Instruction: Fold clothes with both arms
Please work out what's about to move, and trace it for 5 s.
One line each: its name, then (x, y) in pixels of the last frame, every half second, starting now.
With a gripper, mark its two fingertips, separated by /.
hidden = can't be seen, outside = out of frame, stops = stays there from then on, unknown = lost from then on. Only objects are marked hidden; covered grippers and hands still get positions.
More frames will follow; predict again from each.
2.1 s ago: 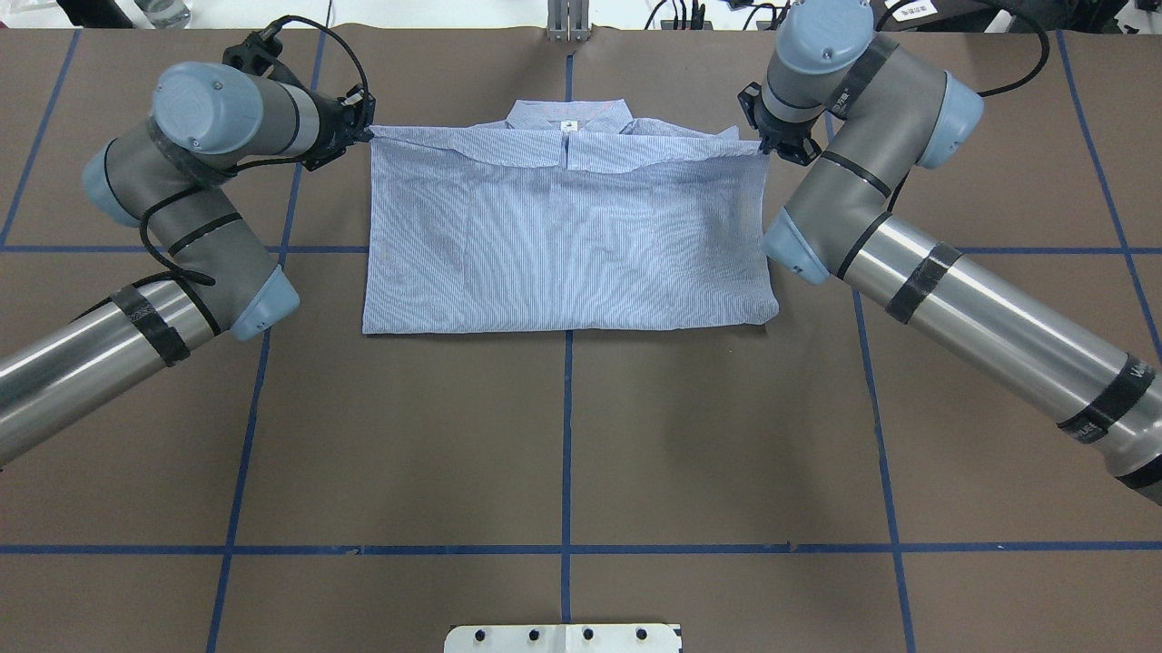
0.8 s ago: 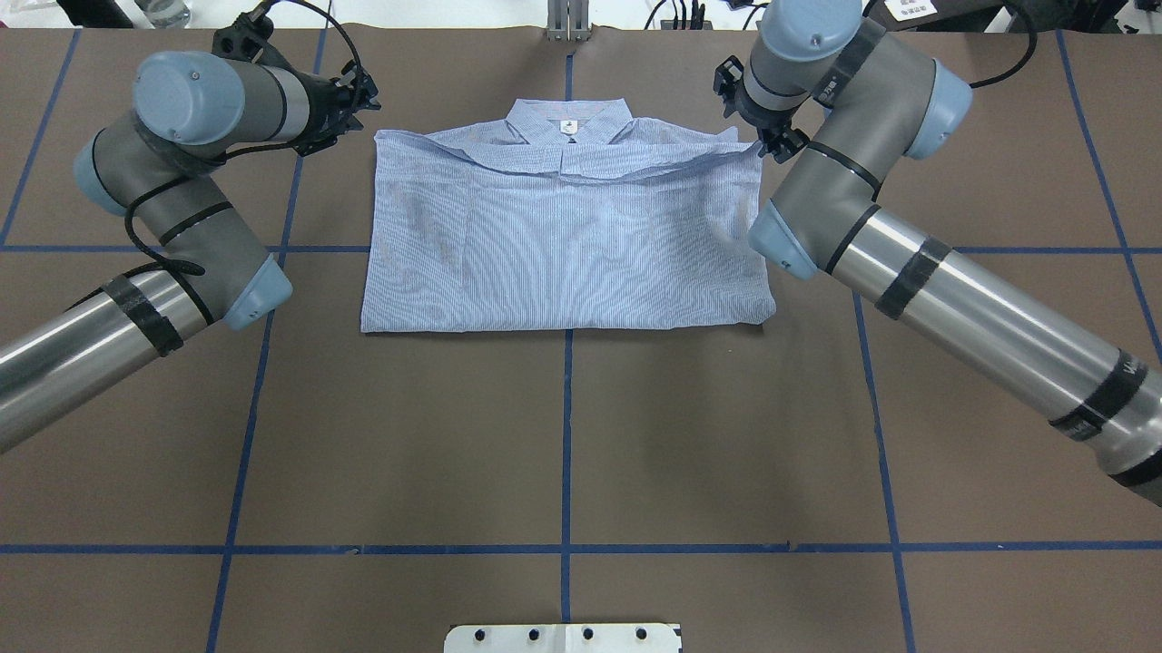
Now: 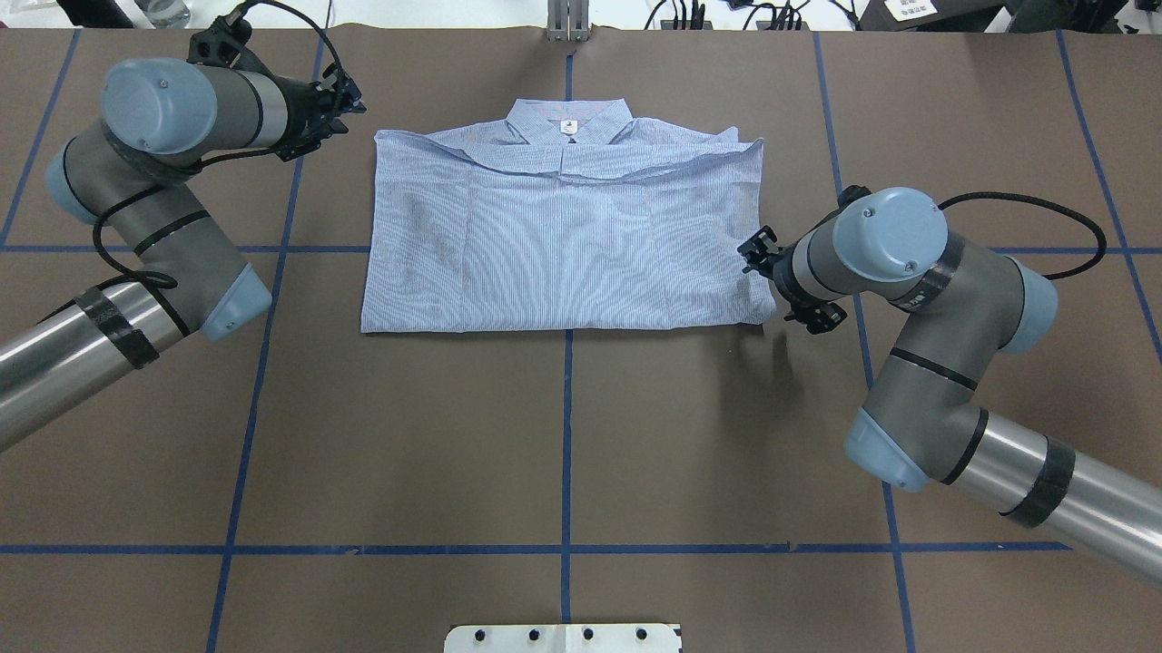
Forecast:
light blue striped shirt: (568, 229) (568, 229) (567, 229) (584, 257) (615, 315) (632, 373) (650, 432) stops
robot's left gripper: (345, 125)/(361, 106) (338, 125)/(354, 106) (327, 130)/(344, 111) (322, 132)/(339, 114) (324, 132)/(341, 114) (363, 150)/(384, 127) (413, 245)/(441, 214) (399, 334)/(432, 300) (407, 376)/(436, 344) (422, 395)/(448, 368) (427, 392)/(445, 373)
robot's right gripper: (750, 270)/(788, 312) (747, 285)/(783, 327) (754, 303)/(760, 310) (765, 333)/(765, 334) (765, 508)/(766, 509) outside (731, 588)/(790, 629) (720, 399)/(775, 454) (723, 330)/(773, 384) (726, 324)/(776, 377) (728, 321)/(778, 374)

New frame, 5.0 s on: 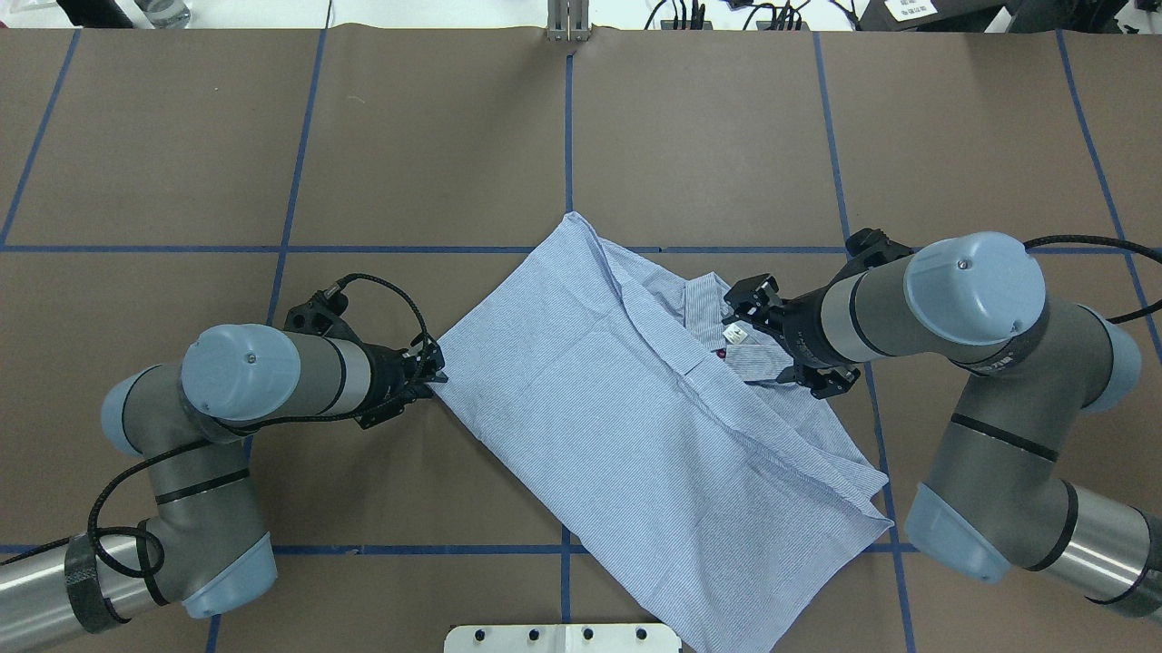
light blue striped shirt: (652, 439) (653, 439) (644, 418) (596, 362) (566, 327) stops
robot's left gripper: (427, 392)/(445, 373) (435, 379)/(435, 378) (434, 324)/(434, 324) (441, 200)/(441, 200) (459, 143)/(460, 142) (445, 152)/(469, 130) (374, 173)/(399, 148) (355, 173)/(379, 147) (343, 178)/(367, 151) stops
robot's right gripper: (728, 321)/(778, 374) (732, 314)/(781, 368) (733, 311)/(782, 365) (733, 309)/(783, 363) (727, 307)/(776, 361) (671, 349)/(725, 396) (625, 428)/(695, 444) (630, 456)/(701, 445) (621, 460)/(690, 443) (648, 459)/(714, 436) (719, 454)/(786, 426)

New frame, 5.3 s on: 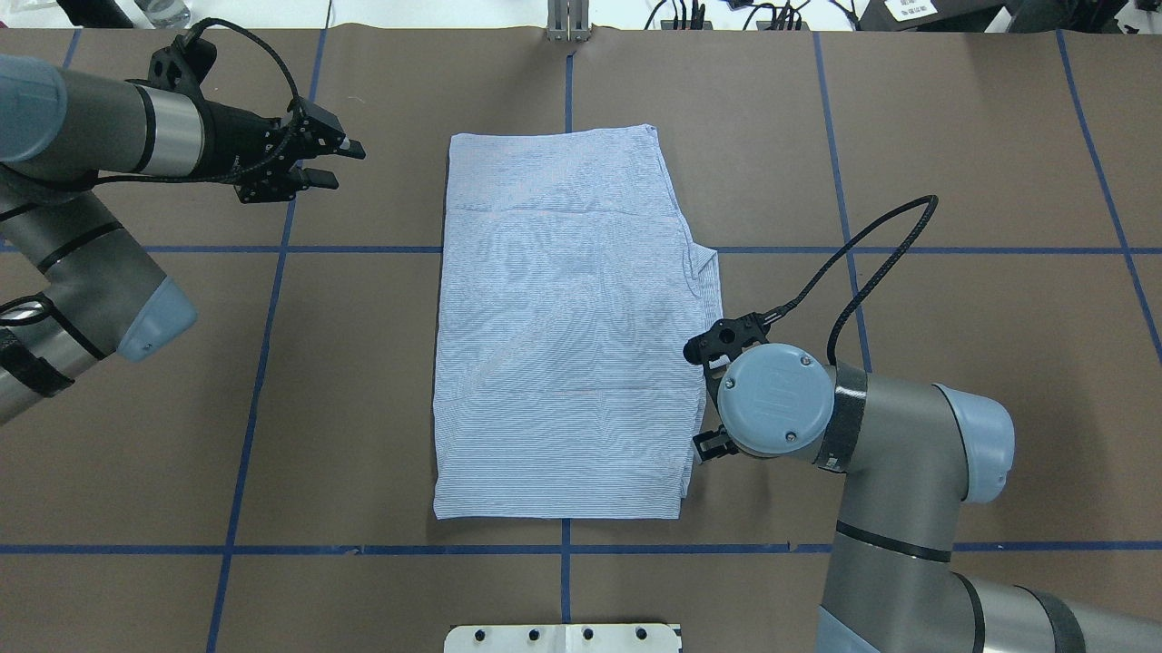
robot's right gripper: (722, 446)/(789, 418) (679, 436)/(753, 435) (642, 433)/(709, 463) (631, 438)/(691, 478) (640, 429)/(689, 478) (652, 433)/(691, 483) (655, 437)/(694, 489) (661, 449)/(700, 499) (661, 459)/(695, 504) (666, 472)/(682, 493) (672, 479)/(674, 482)

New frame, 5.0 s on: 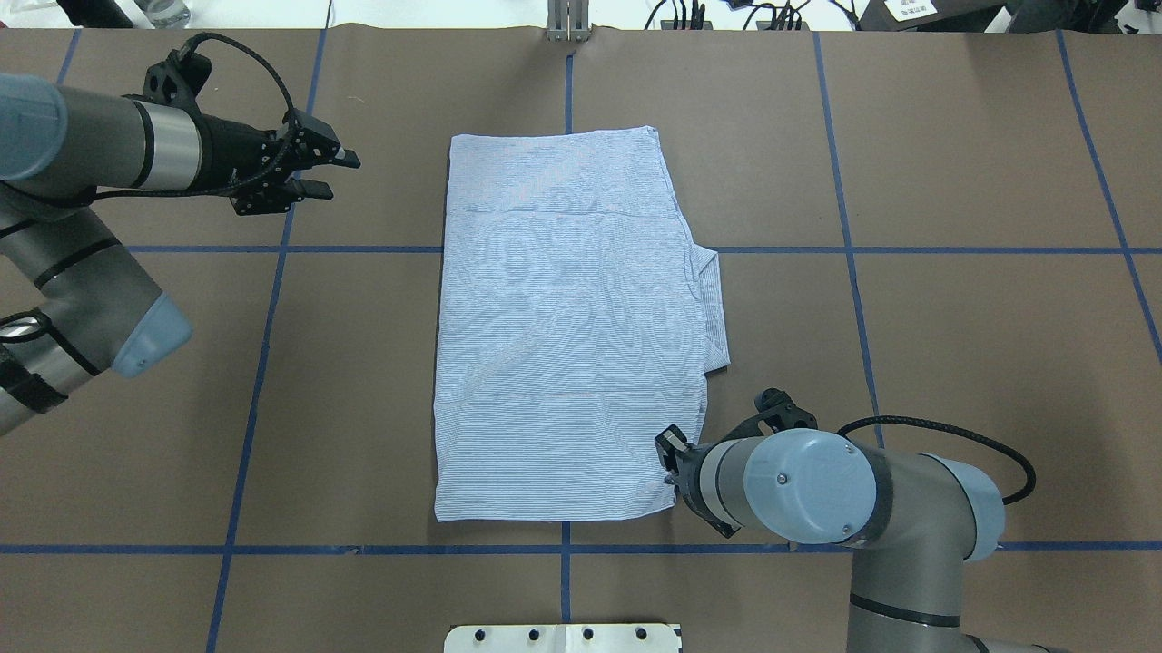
light blue striped shirt: (568, 328) (572, 333) (572, 334) (572, 334) (572, 334) (574, 337) (576, 345) (580, 321) (580, 277) (570, 257) (571, 243)
robot's left gripper: (334, 194)/(359, 165) (367, 312)/(390, 281) (419, 453)/(445, 423) (434, 508)/(459, 480) (442, 524)/(459, 507) (455, 524)/(456, 523) (464, 530)/(465, 530) (455, 435)/(456, 434) (456, 288)/(457, 288) (441, 220)/(442, 219) (444, 177)/(444, 177)
robot's right gripper: (672, 479)/(674, 482) (680, 482)/(682, 484) (680, 483)/(682, 486) (680, 485)/(682, 487) (680, 485)/(682, 487) (682, 485)/(684, 487) (692, 482)/(694, 485) (706, 398)/(708, 401) (705, 275)/(706, 277) (662, 205)/(664, 207) (653, 183)/(654, 185)

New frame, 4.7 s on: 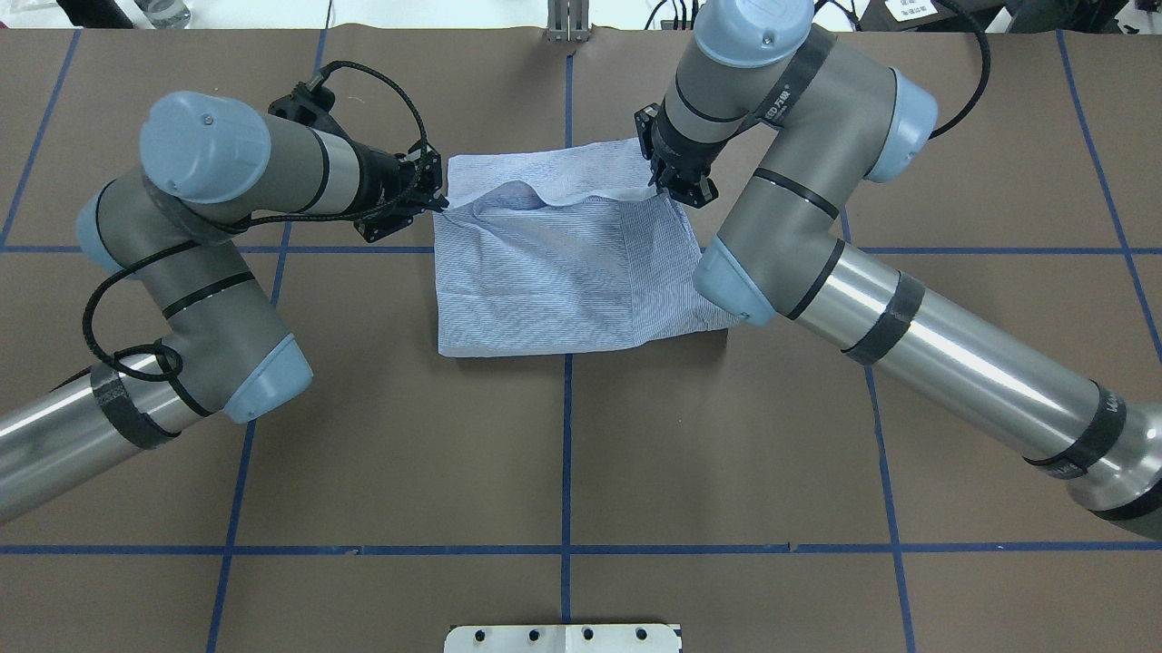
light blue striped shirt: (572, 254) (571, 234) (569, 219) stops
robot's left gripper: (442, 203)/(443, 202) (444, 162)/(445, 161) (455, 141)/(456, 140) (439, 103)/(451, 86) (398, 91)/(427, 54) (299, 126)/(335, 107) (114, 135)/(156, 140) outside outside outside outside
robot's right gripper: (656, 188)/(658, 191) (653, 180)/(655, 183) (652, 166)/(655, 169) (663, 104)/(691, 134) (665, 86)/(710, 132) (731, 111)/(785, 149) (883, 145)/(948, 163) (1050, 194)/(1119, 200) (1157, 252)/outside outside outside

